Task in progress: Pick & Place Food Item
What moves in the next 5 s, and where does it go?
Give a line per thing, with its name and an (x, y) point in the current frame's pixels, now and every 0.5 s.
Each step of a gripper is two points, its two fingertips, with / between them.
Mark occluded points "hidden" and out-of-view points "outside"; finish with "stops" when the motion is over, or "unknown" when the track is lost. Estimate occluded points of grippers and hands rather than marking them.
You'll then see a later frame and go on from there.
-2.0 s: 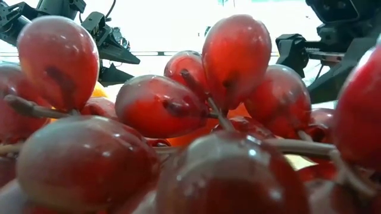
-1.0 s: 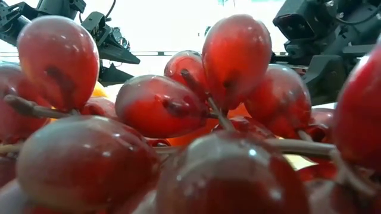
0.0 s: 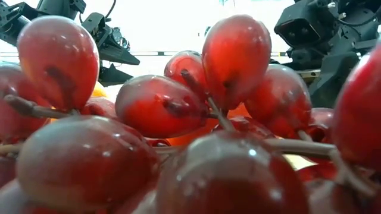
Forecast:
robot's left gripper: (139, 80)/(141, 62) (139, 80)/(141, 63) (139, 80)/(141, 62) (139, 80)/(141, 62) (139, 80)/(141, 62) (139, 80)/(141, 62) (139, 80)/(141, 63) (139, 80)/(142, 63) (138, 83)/(141, 67) stops
robot's right gripper: (292, 115)/(254, 110) (333, 90)/(274, 94) (270, 70)/(236, 70) (278, 77)/(237, 79) (284, 104)/(252, 102) (271, 83)/(253, 87) (248, 49)/(248, 53) (277, 78)/(284, 76) (268, 105)/(275, 105) (268, 115)/(280, 115) (266, 101)/(281, 102)

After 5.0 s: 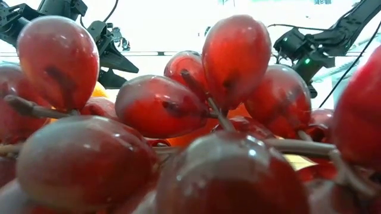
robot's right gripper: (266, 101)/(281, 102) (266, 79)/(280, 79) (267, 97)/(281, 98) (271, 101)/(282, 101) (278, 107)/(285, 106) (278, 106)/(283, 106) (274, 96)/(280, 99) (280, 107)/(287, 111) (285, 111)/(295, 113) (276, 101)/(284, 105) (255, 25)/(251, 38)

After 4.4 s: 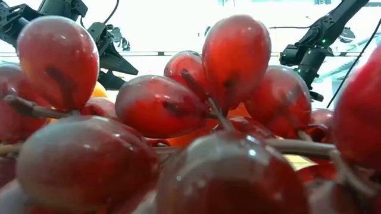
robot's right gripper: (281, 107)/(289, 110) (255, 47)/(256, 57) (253, 27)/(249, 36) (230, 102)/(230, 102) (243, 128)/(243, 128) (277, 141)/(277, 141) (271, 99)/(271, 99) (271, 99)/(262, 97) (270, 106)/(256, 107) (263, 98)/(253, 103) (262, 92)/(248, 102)

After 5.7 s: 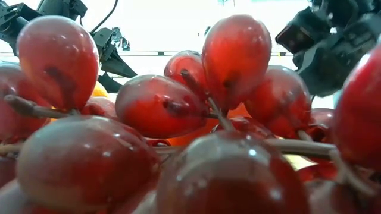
small food can: hidden (286, 61) (306, 87) (313, 105) hidden hidden hidden hidden hidden hidden hidden
robot's right gripper: (271, 94)/(257, 102) (268, 50)/(269, 55) (306, 77)/(316, 76) (301, 92)/(311, 94) (301, 97)/(311, 101) (298, 100)/(307, 105) (297, 103)/(313, 110) (298, 101)/(312, 108) (296, 94)/(308, 97) (297, 97)/(306, 99) (299, 103)/(309, 106)

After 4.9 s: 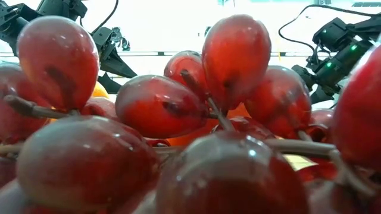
robot's left gripper: (132, 91)/(140, 76) (132, 91)/(140, 76) (132, 91)/(139, 76) (132, 91)/(140, 76) (132, 92)/(139, 77) (131, 93)/(139, 79) (131, 93)/(139, 79) (131, 93)/(139, 79) (133, 92)/(135, 74) (136, 59)/(133, 49) (137, 88)/(133, 85)
robot's right gripper: (296, 97)/(305, 100) (302, 113)/(317, 115) (296, 114)/(309, 118) (273, 70)/(273, 80) (296, 32)/(291, 37) (312, 36)/(311, 37) (318, 42)/(318, 42) (306, 65)/(306, 65) (303, 67)/(303, 67) stops

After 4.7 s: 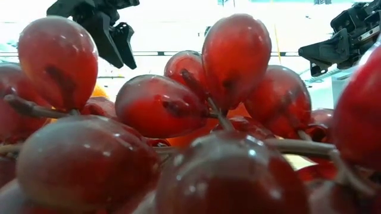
green round fruit: hidden hidden hidden hidden (141, 84) (166, 65) hidden hidden hidden hidden hidden
robot's left gripper: (139, 70)/(126, 70) (133, 95)/(136, 91) (134, 112)/(133, 113) (138, 117)/(137, 118) (138, 106)/(139, 102) (167, 58)/(172, 50) (175, 93)/(182, 90) (163, 108)/(169, 107) (167, 109)/(174, 107) (164, 116)/(173, 114) (165, 115)/(174, 113)

